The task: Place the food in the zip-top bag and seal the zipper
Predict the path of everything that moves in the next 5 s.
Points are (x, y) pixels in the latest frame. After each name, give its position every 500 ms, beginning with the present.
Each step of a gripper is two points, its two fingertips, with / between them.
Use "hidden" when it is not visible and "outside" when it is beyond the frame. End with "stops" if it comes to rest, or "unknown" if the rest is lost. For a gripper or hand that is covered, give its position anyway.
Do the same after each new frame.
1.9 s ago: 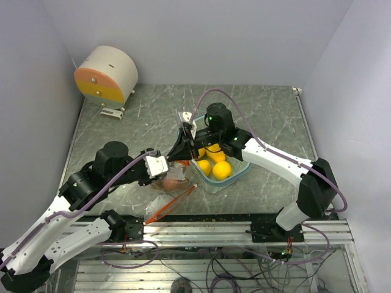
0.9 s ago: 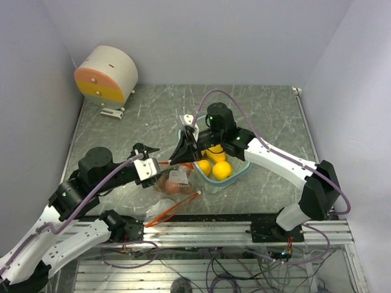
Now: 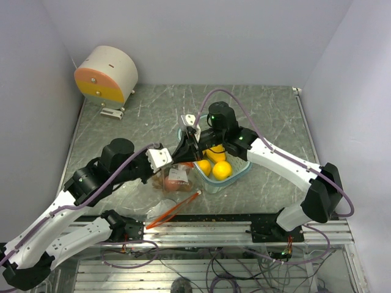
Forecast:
zip-top bag of red and brown food: (175, 178) (163, 174) (149, 170) (143, 163) hidden (104, 160) (91, 163) stops
clear zip-top bag with orange zipper: (167, 199) (167, 199) (167, 199) (167, 199) (167, 199) (167, 199) (167, 199) (158, 196) (159, 154) (156, 133) (156, 134)
robot's left gripper: (164, 163)/(164, 163) (149, 158)/(149, 158) (134, 152)/(134, 152) (125, 145)/(125, 145) (120, 134)/(120, 134) (92, 137)/(115, 128) (91, 136)/(115, 130) (92, 140)/(117, 137) (93, 142)/(113, 141) (123, 146)/(139, 143) (143, 135)/(154, 131)
robot's right gripper: (171, 162)/(170, 160) (168, 156)/(168, 154) (167, 153)/(167, 151) (168, 148)/(175, 128) (168, 146)/(179, 128) (168, 195)/(174, 174) (171, 217)/(175, 196) (172, 202)/(175, 194) (164, 167)/(165, 166) (158, 148)/(159, 148) (158, 149)/(158, 148)

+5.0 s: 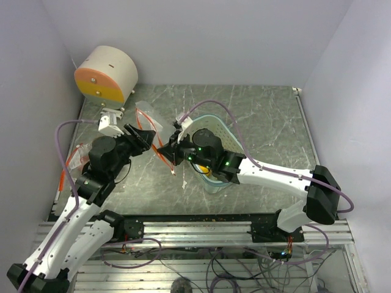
clear zip-top bag with orange zipper: (156, 134) (157, 138) (157, 141) (149, 139) (146, 156) stops
light blue plastic basket: (214, 153) (214, 153) (214, 153) (214, 153) (214, 153) (214, 153) (210, 150) (209, 148) stops
robot's left gripper: (144, 135)/(154, 131) (146, 136)/(152, 134) (144, 140)/(144, 140) (136, 148)/(136, 148) (137, 152)/(137, 152) (135, 151)/(135, 151) (134, 149)/(134, 149) (135, 150)/(135, 150) stops
robot's right gripper: (158, 149)/(158, 149) (160, 149)/(161, 149) (174, 139)/(175, 138) (178, 140)/(183, 139) (173, 145)/(190, 133) (196, 156)/(215, 149) (188, 154)/(206, 147) (199, 158)/(201, 157) (198, 149)/(210, 144) (202, 149)/(220, 143) (204, 148)/(218, 144)

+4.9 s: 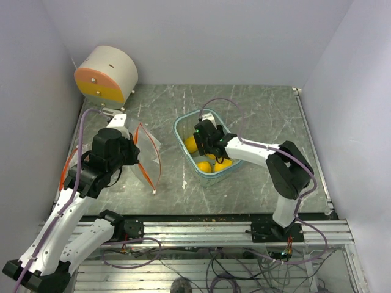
clear zip-top bag with orange zipper: (144, 154) (147, 153) (156, 149) (155, 145) (155, 144) (156, 153) (158, 164) (161, 162) stops
yellow bell pepper: (213, 151) (203, 133) (175, 150) (168, 149) (165, 147) (166, 150) (145, 176) (157, 171) stops
robot's left gripper: (138, 149)/(138, 149) (142, 147)/(142, 147) (150, 143)/(150, 143) (149, 142)/(149, 142) (154, 144)/(154, 144) (158, 146)/(158, 146) (157, 157)/(157, 157) (153, 151)/(153, 151) stops
robot's right gripper: (204, 148)/(218, 144) (198, 133)/(212, 128) (167, 162)/(171, 151) (158, 158)/(163, 149) (159, 148)/(173, 141) (158, 153)/(174, 143) (174, 136)/(197, 126) (197, 148)/(217, 141) (196, 162)/(210, 156) (204, 166)/(205, 165) (195, 148)/(212, 143)

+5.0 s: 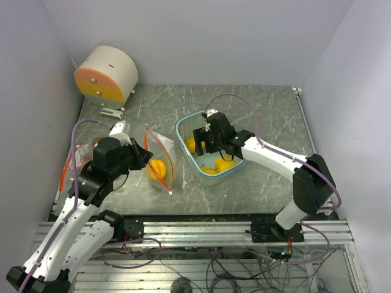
yellow oblong mango: (195, 144) (195, 143) (197, 142) (199, 143) (199, 142) (199, 142) (197, 143) (200, 146) (206, 145) (195, 128) (171, 151)
robot's right gripper: (196, 149)/(212, 145) (191, 152)/(208, 147) (204, 145)/(206, 145) (193, 132)/(211, 130) (185, 130)/(203, 138) (189, 138)/(207, 144) (194, 135)/(213, 139) (194, 140)/(210, 144) (204, 140)/(216, 142) (191, 125)/(203, 124) (162, 157)/(167, 150)

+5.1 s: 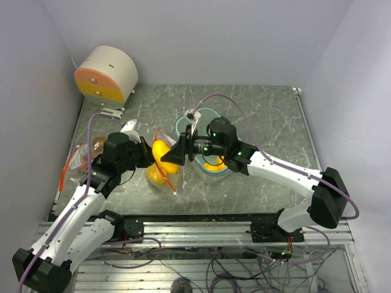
light blue plastic basket: (211, 145) (212, 144) (214, 143) (214, 142) (217, 144) (220, 145) stops
yellow bell pepper: (155, 174) (150, 173) (148, 176) (147, 177) (147, 177) (147, 177) (147, 177) (146, 179) (144, 183) (147, 184) (147, 186)
yellow oblong mango: (165, 156) (169, 159) (162, 169) (160, 171) (160, 172) (160, 172) (161, 173) (160, 173) (158, 174) (161, 177) (161, 178)
round yellow citrus fruit: (225, 161) hidden (228, 159) (228, 159) (229, 161) (226, 156) (206, 140) (172, 150) (172, 158) (159, 159) (140, 167)
robot's right gripper: (162, 157)/(168, 151) (166, 153)/(177, 149) (175, 146)/(195, 138) (208, 151)/(230, 147) (220, 164)/(241, 159) (221, 164)/(238, 159) (201, 135)/(217, 132) (161, 160)/(168, 151) (165, 156)/(178, 150) (174, 148)/(194, 138) (207, 158)/(229, 154)

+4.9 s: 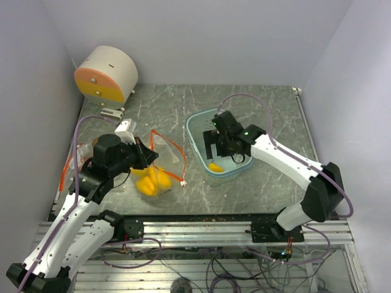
yellow bell pepper: (147, 186) (147, 187) (147, 187) (147, 187) (151, 185) (153, 184) (155, 184) (159, 185) (160, 184) (155, 178) (153, 175)
yellow oblong mango: (161, 178) (161, 179) (161, 179) (162, 179) (164, 177) (166, 175) (167, 176) (170, 177) (171, 176) (168, 170) (166, 167)
round yellow citrus fruit: (140, 167) (141, 168) (141, 168) (142, 167) (143, 167) (144, 166) (147, 166) (154, 166) (158, 165) (158, 160) (158, 157)
yellow pear: (216, 168) (217, 169) (218, 166) (194, 140) (179, 149) (169, 157) (171, 160) (175, 163) (178, 163) (177, 158) (177, 154)
robot's left gripper: (158, 154)/(158, 154) (158, 156)/(158, 156) (158, 156)/(158, 156) (159, 155)/(159, 155) (159, 154)/(159, 154) (160, 153)/(160, 153) (163, 152)/(163, 152) (169, 155)/(169, 155) (172, 153)/(172, 153) (142, 138)/(160, 146) (133, 143)/(147, 153)
robot's right gripper: (208, 155)/(230, 151) (207, 174)/(225, 169) (211, 166)/(224, 163) (190, 141)/(200, 136) (167, 159)/(176, 152) (161, 168)/(178, 156) (173, 171)/(184, 153) (175, 189)/(179, 171) (178, 183)/(179, 182) (170, 165)/(171, 165) (153, 133)/(154, 133)

